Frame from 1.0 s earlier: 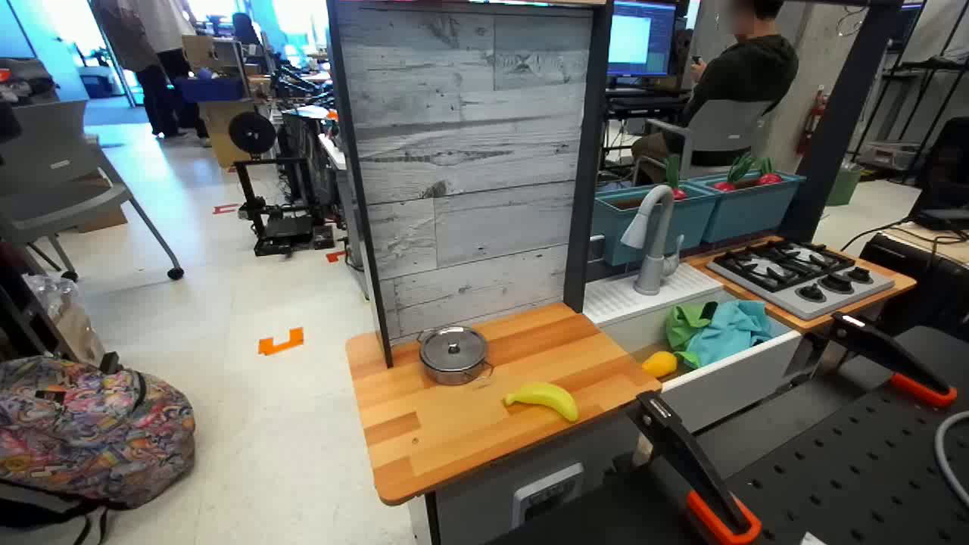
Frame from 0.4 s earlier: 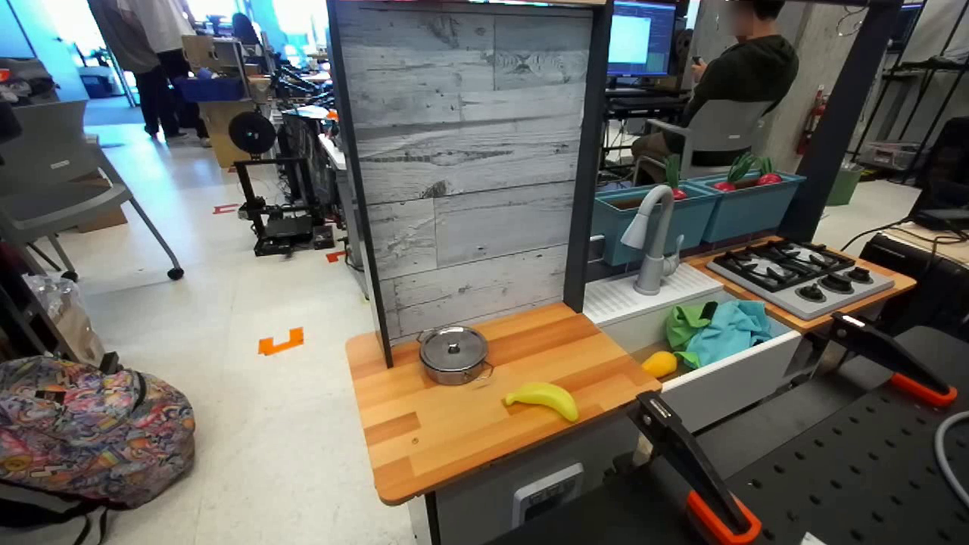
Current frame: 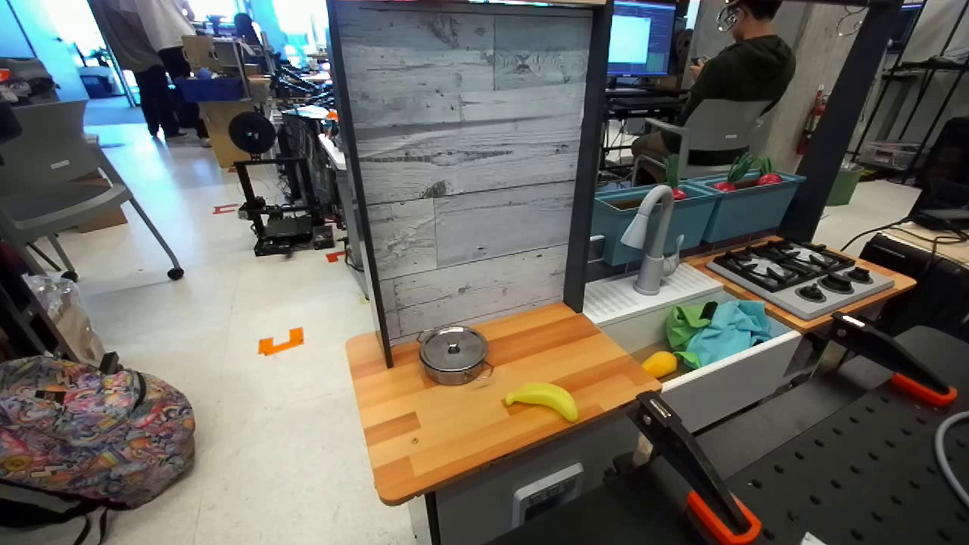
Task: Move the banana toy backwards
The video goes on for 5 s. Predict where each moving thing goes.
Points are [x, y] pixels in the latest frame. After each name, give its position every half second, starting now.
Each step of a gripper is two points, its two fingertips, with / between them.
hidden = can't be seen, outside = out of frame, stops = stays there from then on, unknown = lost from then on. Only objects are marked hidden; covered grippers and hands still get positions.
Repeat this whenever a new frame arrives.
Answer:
yellow toy banana: [544, 398] [544, 398] [544, 398] [544, 398] [544, 398] [544, 398] [544, 398] [544, 398] [545, 398] [544, 396] [555, 343]
gripper: outside outside [747, 80]/[683, 102] [638, 199]/[591, 210] [573, 280]/[528, 292] [570, 326]/[527, 347] [564, 354]/[521, 380] [561, 372]/[519, 403] [554, 391]/[525, 416] [542, 389]/[530, 398] [542, 329]/[528, 336]

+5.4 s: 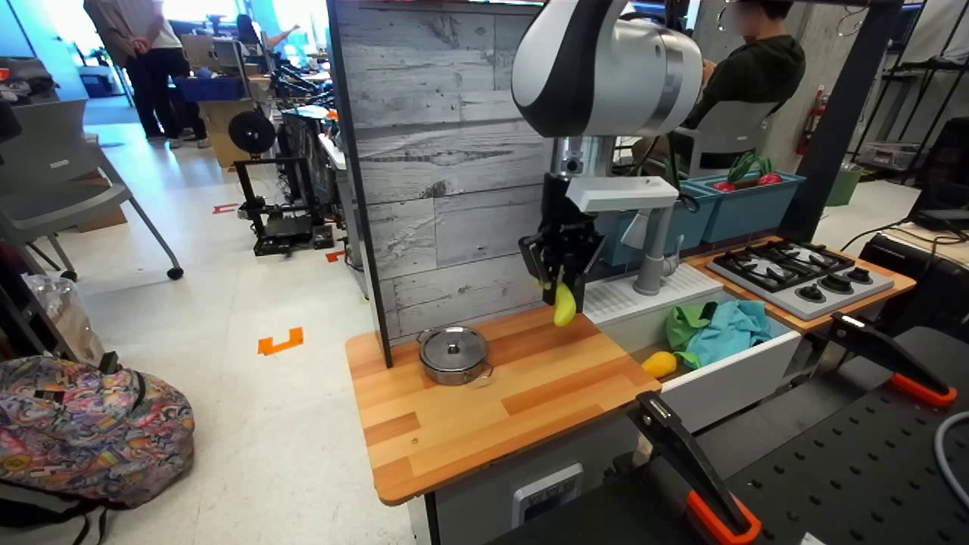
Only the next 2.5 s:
yellow toy banana: [563, 301] [566, 310] [567, 328] [568, 342] stops
gripper: [566, 299]/[551, 303] [574, 305]/[559, 307] [574, 327]/[559, 329] [577, 341]/[561, 343] [588, 338]/[550, 345] [587, 329]/[534, 341]

